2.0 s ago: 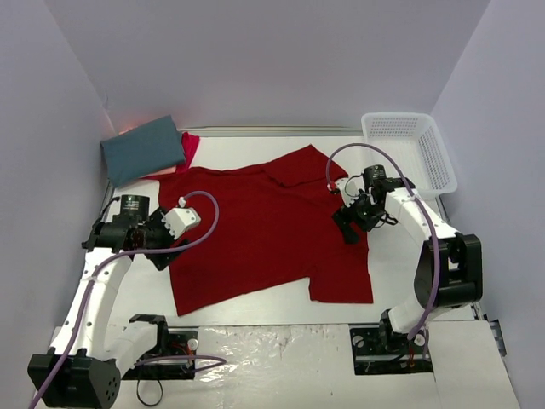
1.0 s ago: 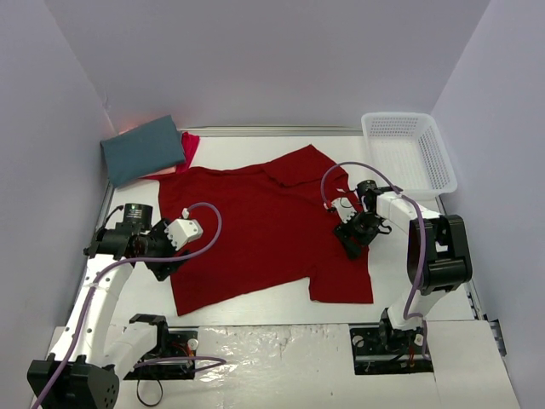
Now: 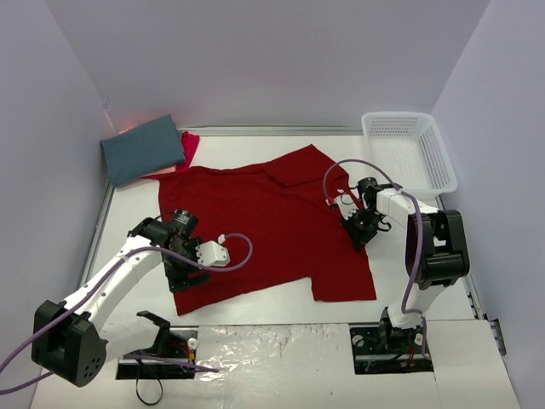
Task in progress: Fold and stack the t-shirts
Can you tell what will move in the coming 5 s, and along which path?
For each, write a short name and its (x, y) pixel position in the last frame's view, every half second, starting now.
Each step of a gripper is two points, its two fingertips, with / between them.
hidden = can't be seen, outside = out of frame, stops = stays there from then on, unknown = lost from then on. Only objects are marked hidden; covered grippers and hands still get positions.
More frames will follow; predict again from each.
dark red t-shirt: (263, 228) (263, 228) (263, 228) (263, 228) (264, 225) (262, 197) (261, 170) (273, 201) (277, 186) (278, 131) (294, 173)
left gripper: (174, 291)/(208, 279) (187, 295)/(221, 286) (200, 298)/(235, 293) (202, 299)/(230, 296) (204, 283)/(213, 282) (192, 226)/(196, 225) (174, 164)/(178, 162) (157, 162)/(160, 159) (156, 138)/(159, 136) (163, 120)/(166, 118) (157, 216)/(178, 198)
right gripper: (355, 249)/(359, 251) (355, 249)/(359, 251) (355, 249)/(359, 251) (355, 249)/(359, 251) (356, 246)/(359, 248) (365, 200)/(368, 203) (378, 148)/(382, 152) (402, 156)/(406, 160) (405, 140)/(408, 144) (396, 119)/(399, 123) (391, 184)/(401, 210)

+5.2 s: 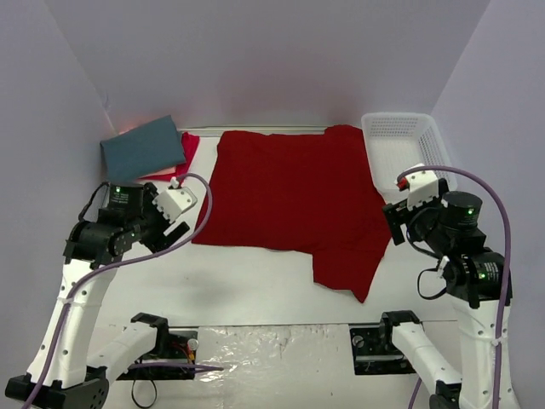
dark red t-shirt: (298, 198) (296, 198) (296, 198) (296, 198) (296, 198) (292, 199) (279, 212) (278, 215) (278, 215) (278, 214) (282, 211)
left gripper: (157, 251)/(186, 226) (182, 224)/(206, 202) (197, 214)/(209, 209) (208, 220)/(213, 219) (207, 222)/(211, 221) (201, 228)/(206, 226) (189, 251)/(193, 249) (187, 241)/(195, 237) (181, 230)/(195, 216) (174, 219)/(195, 194) (181, 217)/(201, 186)
right gripper: (385, 209)/(398, 245) (362, 188)/(376, 221) (352, 198)/(359, 212) (342, 213)/(345, 216) (338, 217)/(342, 219) (337, 219)/(341, 221) (337, 216)/(341, 218) (334, 181)/(338, 184) (330, 180)/(334, 182) (325, 182)/(329, 184) (325, 178)/(329, 180)

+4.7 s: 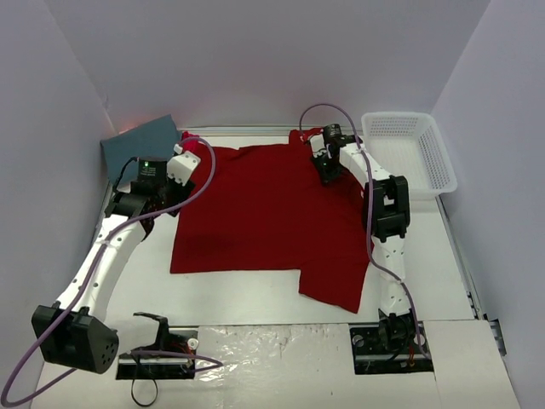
dark red t-shirt: (278, 214) (284, 210) (288, 207) stops
left gripper: (172, 216)/(195, 187) (182, 217)/(201, 186) (184, 215)/(203, 185) (180, 230)/(201, 200) (175, 260)/(200, 232) (178, 279)/(207, 258) (182, 285)/(215, 269) (184, 283)/(217, 269) (186, 280)/(218, 268) (188, 276)/(218, 265) (188, 273)/(208, 266)
right gripper: (324, 182)/(327, 184) (326, 177)/(329, 179) (326, 174)/(330, 176) (331, 182)/(339, 191) (338, 201)/(352, 226) (352, 201)/(364, 231) stops

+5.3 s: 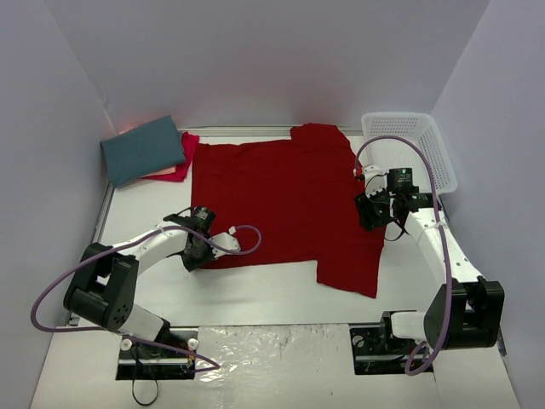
dark red t-shirt: (288, 207) (288, 204) (286, 203) (282, 198) (277, 194) stops
left gripper: (189, 270)/(193, 268) (187, 254)/(191, 252) (181, 243)/(185, 241) (175, 238)/(180, 236) (171, 230)/(176, 229) (171, 229)/(175, 227) (169, 226)/(174, 224) stops
right gripper: (356, 199)/(366, 230) (344, 202)/(358, 230) (331, 200)/(347, 228) (322, 192)/(339, 218) (309, 188)/(328, 213) (318, 203)/(338, 228) (312, 240)/(338, 259) (300, 267)/(331, 281) (292, 280)/(325, 293) (289, 285)/(324, 296) (287, 285)/(322, 296)

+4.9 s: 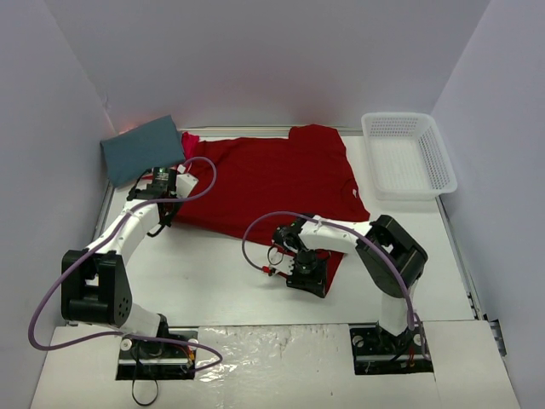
left gripper: (168, 226)/(172, 224) (167, 227)/(172, 225) (167, 228)/(171, 227) (167, 228)/(171, 226) (166, 228)/(171, 226) (166, 228)/(170, 226) (166, 228)/(171, 226) (168, 233)/(172, 231) (167, 243)/(171, 241) (165, 250)/(170, 248) (165, 257)/(169, 255)
right gripper: (287, 285)/(323, 297) (285, 284)/(321, 295) (284, 283)/(320, 293) (283, 285)/(320, 293) (282, 287)/(320, 293) (281, 289)/(319, 292) (297, 285)/(313, 286) (320, 260)/(324, 262) (333, 252)/(337, 254) (343, 246)/(347, 248) (348, 245)/(352, 247)

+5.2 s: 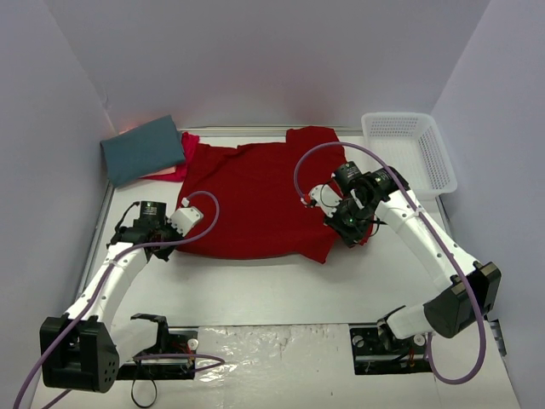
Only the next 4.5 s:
dark red t-shirt: (275, 198) (275, 195) (274, 192) (274, 188) stops
left gripper: (165, 260)/(169, 257) (165, 259)/(169, 256) (165, 255)/(169, 252) (166, 246)/(170, 243) (167, 236)/(171, 235) (169, 228)/(173, 226) (171, 224)/(175, 223) (172, 219)/(176, 217) (173, 216)/(190, 201) (165, 217)/(186, 195)
right gripper: (348, 245)/(353, 247) (348, 233)/(352, 234) (347, 219)/(351, 221) (346, 204)/(350, 205) (343, 189)/(347, 191) (339, 183)/(344, 185) (336, 182)/(340, 184) (333, 182)/(337, 183) (314, 160)/(331, 177) (310, 162)/(331, 185)

